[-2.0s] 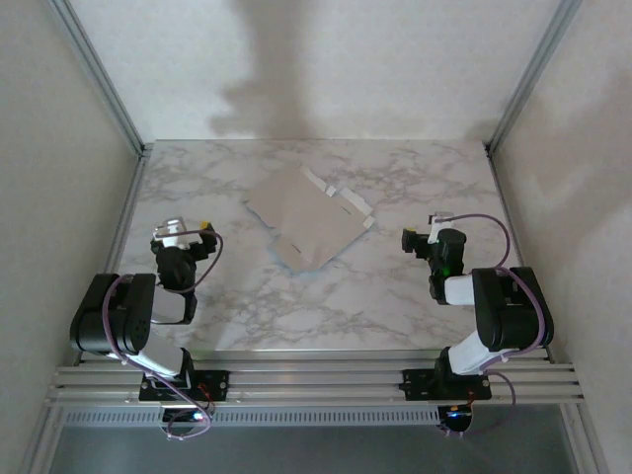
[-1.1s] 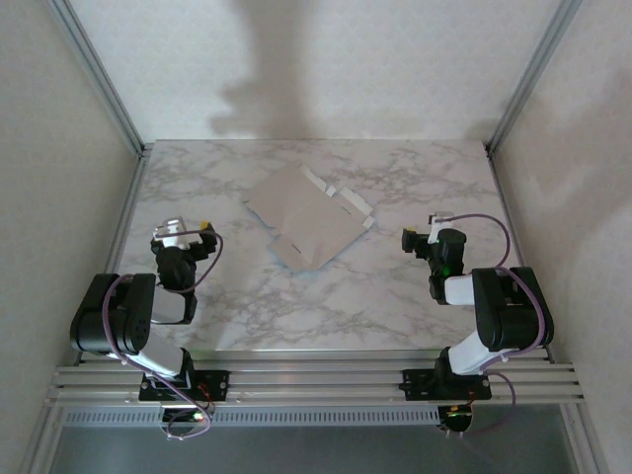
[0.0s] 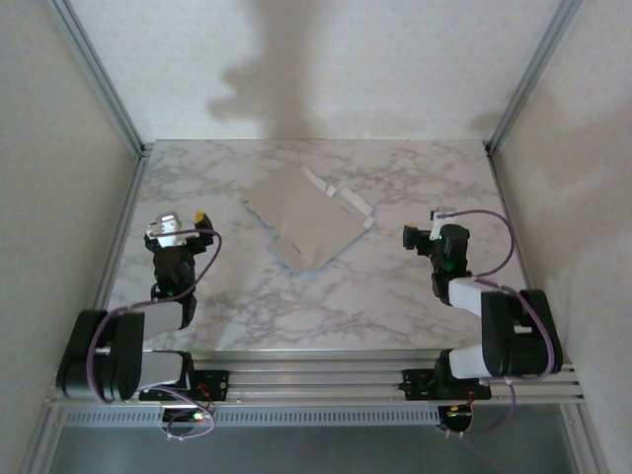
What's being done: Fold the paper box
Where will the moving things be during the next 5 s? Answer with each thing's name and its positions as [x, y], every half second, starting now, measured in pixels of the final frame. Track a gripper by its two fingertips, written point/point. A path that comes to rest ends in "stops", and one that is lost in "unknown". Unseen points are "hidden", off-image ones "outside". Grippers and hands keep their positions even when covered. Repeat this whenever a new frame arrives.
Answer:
cardboard paper box blank: [308, 217] [308, 217] [308, 217] [308, 217] [308, 217] [308, 217] [308, 218] [305, 223] [304, 230] stops
robot's left gripper: [162, 223]/[197, 213] [172, 223]/[202, 209] [216, 236]/[239, 221] [251, 210]/[273, 194] [273, 190]/[295, 173] [279, 194]/[302, 178] [283, 193]/[307, 178] [284, 194]/[307, 180] [295, 197]/[316, 184] [289, 205]/[311, 191] [263, 247]/[284, 229]
robot's right gripper: [412, 225]/[445, 227] [387, 219]/[418, 224] [348, 225]/[378, 232] [328, 214]/[358, 222] [322, 211]/[350, 222] [319, 213]/[348, 224] [319, 217]/[347, 228] [318, 221]/[346, 232] [299, 249]/[326, 261] [302, 247]/[330, 256] [310, 208]/[337, 216]

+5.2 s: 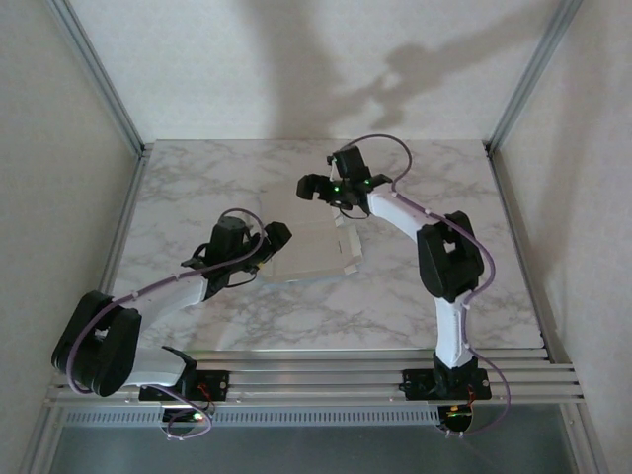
cardboard paper box blank: [303, 234] [303, 234] [309, 233] [315, 238] [321, 243] [327, 248] [328, 248] [331, 249] [340, 254] [342, 255] [344, 257]
robot's left gripper: [269, 253]/[288, 234] [287, 263]/[306, 244] [283, 266]/[303, 248] [278, 255]/[299, 237] [274, 231]/[296, 214] [276, 259]/[297, 244] [290, 269]/[310, 252] [295, 269]/[314, 252] [291, 253]/[310, 235] [298, 215]/[318, 200] [295, 253]/[316, 237]
robot's right gripper: [301, 192]/[329, 199] [300, 198]/[327, 205] [314, 210]/[341, 217] [334, 232]/[362, 242] [329, 238]/[357, 249] [328, 213]/[357, 222] [328, 211]/[356, 218] [332, 219]/[360, 227] [347, 237]/[375, 248] [330, 262]/[359, 274] [346, 239]/[375, 247]

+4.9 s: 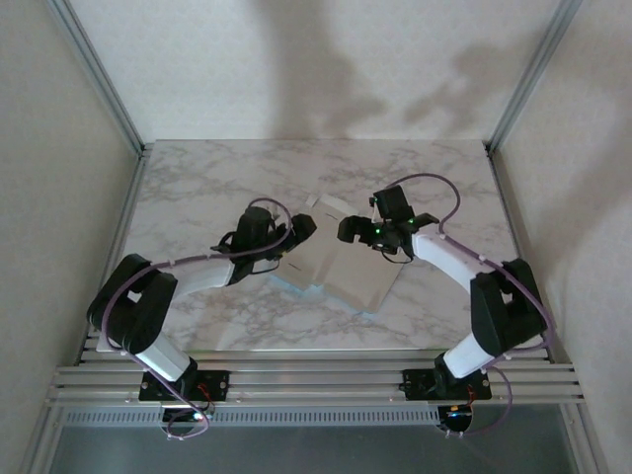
cardboard paper box blank: [344, 257] [345, 257] [349, 262] [350, 266] [350, 267] [350, 267] [350, 267] [351, 270] [354, 271] [352, 272] [345, 276]
robot's left gripper: [294, 241]/[314, 225] [304, 260]/[323, 243] [310, 241]/[329, 225] [318, 219]/[337, 207] [284, 219]/[305, 212] [283, 233]/[298, 228] [293, 229]/[300, 227] [304, 224]/[305, 224] [315, 216]/[315, 216] [323, 220]/[323, 220] [325, 215]/[325, 216]
robot's right gripper: [343, 234]/[372, 243] [353, 255]/[383, 261] [348, 276]/[377, 286] [310, 265]/[338, 276] [334, 246]/[363, 248] [336, 253]/[364, 253] [338, 256]/[366, 257] [355, 244]/[382, 248] [360, 211]/[388, 210] [369, 194]/[381, 197] [370, 212]/[373, 213]

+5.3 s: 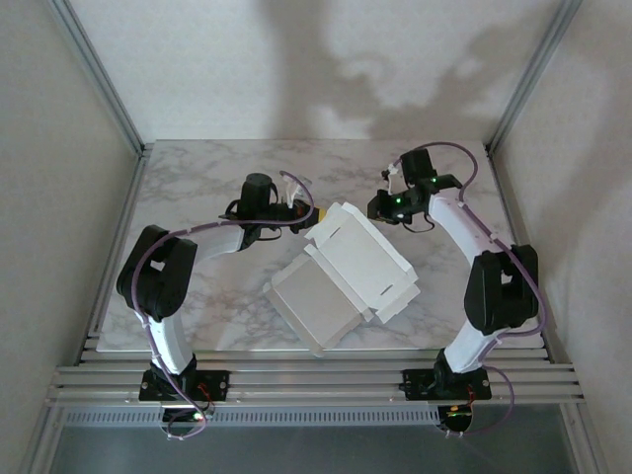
cardboard paper box blank: [342, 277] [330, 281] [319, 285] [311, 285] [299, 281] [312, 277] [306, 282] [306, 282] [307, 282] [314, 280] [318, 279]
robot's left gripper: [325, 214]/[325, 214] [326, 216]/[327, 216] [326, 224]/[326, 224] [326, 223]/[326, 223] [326, 223]/[326, 223] [322, 214]/[322, 214] [306, 207]/[318, 210] [300, 199]/[317, 204] [304, 217]/[316, 222] [309, 231]/[316, 234] [315, 227]/[320, 230]
robot's right gripper: [368, 216]/[371, 217] [361, 222]/[365, 223] [353, 228]/[356, 228] [351, 233]/[355, 233] [348, 236]/[350, 235] [349, 221]/[361, 221] [336, 265]/[348, 266] [325, 282]/[334, 284] [327, 297]/[332, 299] [342, 293]/[347, 295] [348, 292]/[353, 293]

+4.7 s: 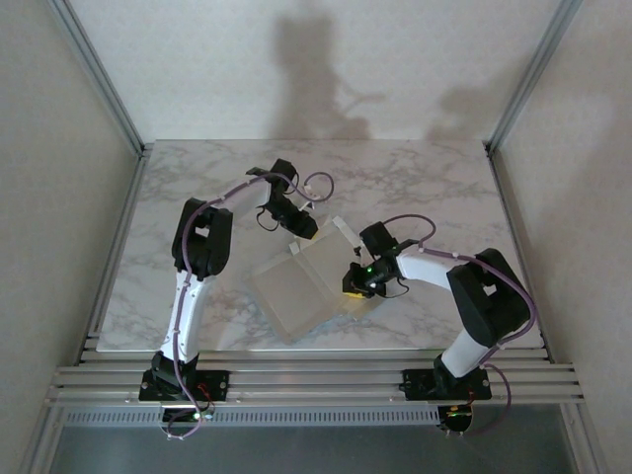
cardboard paper box blank: [316, 279] [319, 279] [319, 279] [319, 279] [320, 280] [333, 273] [346, 265] [346, 264] [347, 261] [349, 264] [357, 269]
robot's left gripper: [311, 235]/[317, 238] [317, 223]/[322, 226] [317, 225]/[321, 228] [317, 228]/[318, 229] [317, 229]/[318, 229] [320, 222]/[320, 223] [308, 220]/[308, 220] [298, 227]/[298, 227] [302, 223]/[303, 223] [306, 228]/[307, 228] [312, 233]/[312, 233]
robot's right gripper: [345, 292]/[349, 293] [349, 292]/[353, 293] [349, 292]/[353, 293] [349, 292]/[353, 293] [347, 292]/[354, 293] [344, 256]/[355, 258] [336, 255]/[348, 256] [300, 260]/[317, 261] [302, 256]/[318, 259] [313, 254]/[317, 255] [316, 259]/[325, 261]

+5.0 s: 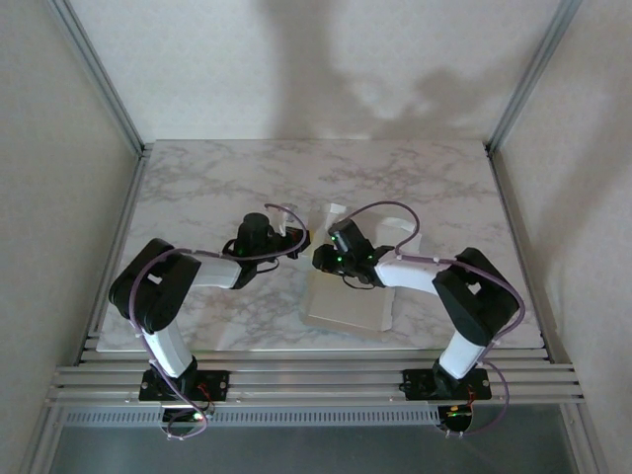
cardboard paper box blank: [357, 269] [367, 271] [367, 270] [365, 270] [363, 271] [361, 274] [358, 277] [351, 283] [347, 286] stops
robot's left gripper: [312, 233]/[312, 233] [317, 235]/[318, 235] [318, 236]/[318, 236] [318, 239]/[319, 239] [314, 241]/[316, 242] [311, 250]/[312, 251] [314, 252]/[315, 253] [315, 254]/[317, 255] [313, 259]/[315, 260] [313, 261]/[315, 261] [315, 268]/[317, 268]
robot's right gripper: [317, 259]/[325, 261] [327, 264]/[336, 265] [351, 301]/[351, 301] [346, 305]/[346, 305] [343, 304]/[343, 304] [343, 303]/[343, 303] [337, 304]/[337, 304] [327, 305]/[327, 305] [327, 304]/[327, 304] [326, 304]/[326, 304] [318, 288]/[318, 288]

